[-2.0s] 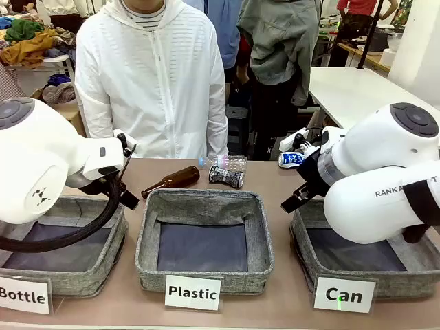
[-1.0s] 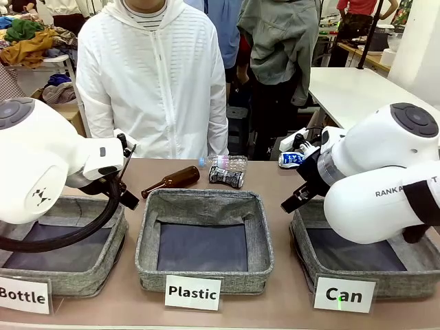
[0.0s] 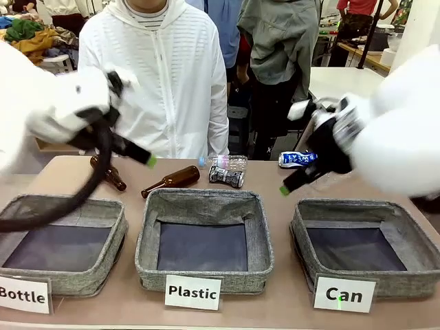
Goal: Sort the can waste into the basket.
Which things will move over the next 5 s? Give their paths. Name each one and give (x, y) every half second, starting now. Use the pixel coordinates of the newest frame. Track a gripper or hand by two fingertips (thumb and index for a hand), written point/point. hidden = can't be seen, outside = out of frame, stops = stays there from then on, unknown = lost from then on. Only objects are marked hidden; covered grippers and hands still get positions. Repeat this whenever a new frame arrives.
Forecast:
brown glass bottle: (107, 172) (107, 172) (107, 172) (107, 172) (107, 172) (107, 168) (85, 140) (63, 181) (56, 240) (36, 266) (19, 270)
hand on the left: outside outside (131, 151)/(124, 157) (120, 142)/(109, 151) (120, 171)/(102, 183) (118, 166)/(102, 179) (92, 131)/(79, 148) (71, 172)/(52, 191) (62, 230)/(44, 255) (52, 243)/(34, 256) (61, 194)/(53, 199)
robot's left gripper: (149, 156)/(125, 144) (44, 96)/(41, 97) outside outside outside outside outside outside outside outside outside
robot's right gripper: (309, 177)/(283, 188) (416, 124)/(415, 101) outside outside outside (400, 131)/(382, 115) (353, 139)/(328, 142) (354, 137)/(330, 141) (328, 121)/(323, 136) (307, 119)/(310, 135) (303, 131)/(305, 147)

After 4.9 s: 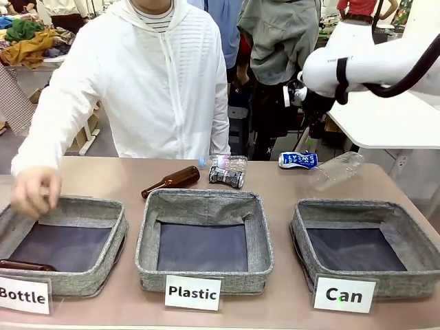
blue drink can: (298, 160) (298, 160) (298, 160) (298, 160) (298, 158) (320, 147) (343, 145) (343, 184) (344, 223) (344, 247) (344, 247)
hand on the left: (53, 207)/(44, 212) (95, 142)/(90, 147) (120, 151)/(114, 155) outside outside outside outside outside outside outside outside
robot's left gripper: outside outside (6, 139)/(24, 161) (1, 138)/(20, 159) stops
robot's right gripper: (305, 126)/(308, 142) (294, 144)/(296, 160) (293, 150)/(295, 165) (293, 161)/(294, 164) (293, 157)/(295, 164) (304, 120)/(307, 127) (340, 153)/(346, 161) (360, 205)/(374, 222) (359, 193)/(375, 213) (355, 189)/(375, 212) (347, 159)/(357, 168)

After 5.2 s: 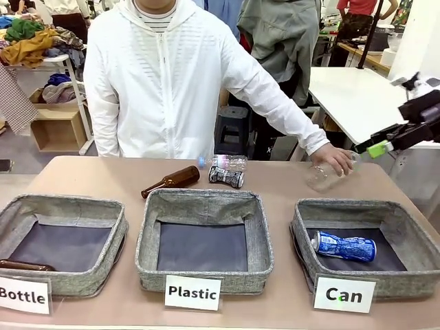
large clear plastic bottle: (333, 171) (280, 154) (232, 148) (209, 202) (204, 244) (205, 253) (205, 254) stops
hand on the right: (313, 165)/(340, 175) (261, 145)/(280, 154) (213, 136)/(230, 145) (184, 197)/(201, 210) (175, 215)/(194, 225) (187, 182)/(200, 189) (202, 140)/(208, 144) (210, 148)/(214, 153) outside outside outside
robot's right gripper: (356, 150)/(367, 150) (364, 128)/(376, 114) (359, 137)/(369, 126) (360, 136)/(371, 125) (360, 136)/(371, 125) (337, 138)/(338, 132) (292, 132)/(279, 132) (250, 140)/(229, 145) (253, 142)/(234, 149) (245, 142)/(238, 155) (233, 149)/(227, 163)

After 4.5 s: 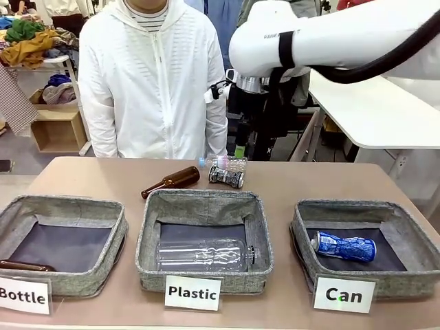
brown glass bottle: (174, 181) (174, 181) (174, 181) (174, 181) (174, 181) (168, 174) (147, 168) (88, 189) (56, 235) (53, 253) (52, 257)
hand on the left: outside outside (138, 131)/(141, 142) (162, 147)/(164, 159) (176, 166)/(182, 178) (169, 168)/(178, 180) (147, 161)/(154, 176) (91, 177)/(88, 199) (75, 220)/(49, 243) (73, 225)/(43, 240) outside
robot's left gripper: (2, 137)/(20, 159) (2, 137)/(20, 159) (2, 137)/(20, 159) (1, 136)/(19, 158) (1, 136)/(19, 158) (1, 136)/(19, 158) (1, 136)/(20, 158) outside outside outside outside
robot's right gripper: (245, 142)/(238, 155) (233, 149)/(227, 163) (235, 154)/(229, 167) (316, 124)/(304, 116) (407, 156)/(405, 132) (405, 161)/(405, 137) (351, 135)/(336, 120) (280, 135)/(259, 140) (241, 142)/(227, 155) (225, 160)/(219, 174) (230, 154)/(223, 169)

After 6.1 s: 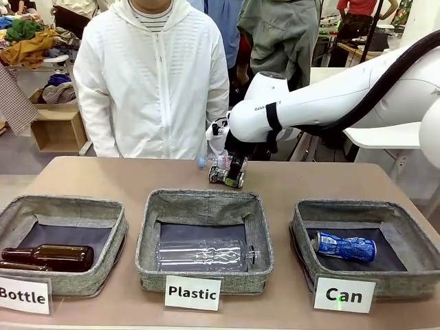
blue drink can: (344, 247) (344, 247) (344, 247) (344, 247) (344, 247) (344, 247) (344, 247) (344, 248) (345, 252) (346, 256) (346, 258)
crushed black can: (226, 177) (227, 177) (227, 178) (271, 173) (325, 166) (380, 159) (381, 188) (378, 210) (370, 223) (361, 235) (356, 243)
small plastic bottle with blue cap: (223, 163) (223, 163) (223, 163) (223, 163) (223, 163) (223, 163) (223, 163) (221, 168) (215, 182) (209, 195) (207, 212)
hand on the right: outside outside outside outside outside (210, 156)/(219, 166) (215, 157)/(219, 168) (214, 162)/(216, 175) (205, 173)/(208, 189) (196, 183)/(200, 203) (189, 183)/(196, 200)
robot's right gripper: (234, 167)/(228, 183) (233, 176)/(227, 188) (234, 181)/(230, 187) (233, 174)/(230, 181) (289, 147)/(287, 153) (383, 168)/(381, 173) (393, 192)/(390, 197) (396, 191)/(392, 201) (387, 186)/(380, 188) (360, 150)/(366, 121) (359, 153)/(364, 125)

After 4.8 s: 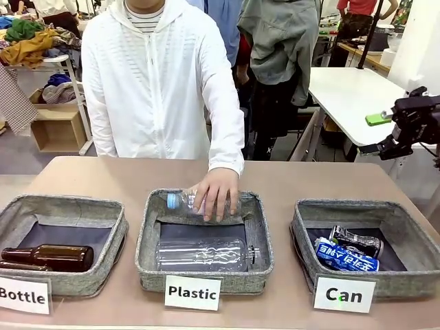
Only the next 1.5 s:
small plastic bottle with blue cap: (205, 203) (211, 227) (212, 234) (212, 236)
hand on the right: (190, 190)/(195, 211) (186, 173)/(197, 182) (199, 164)/(207, 168) (212, 157)/(217, 160)

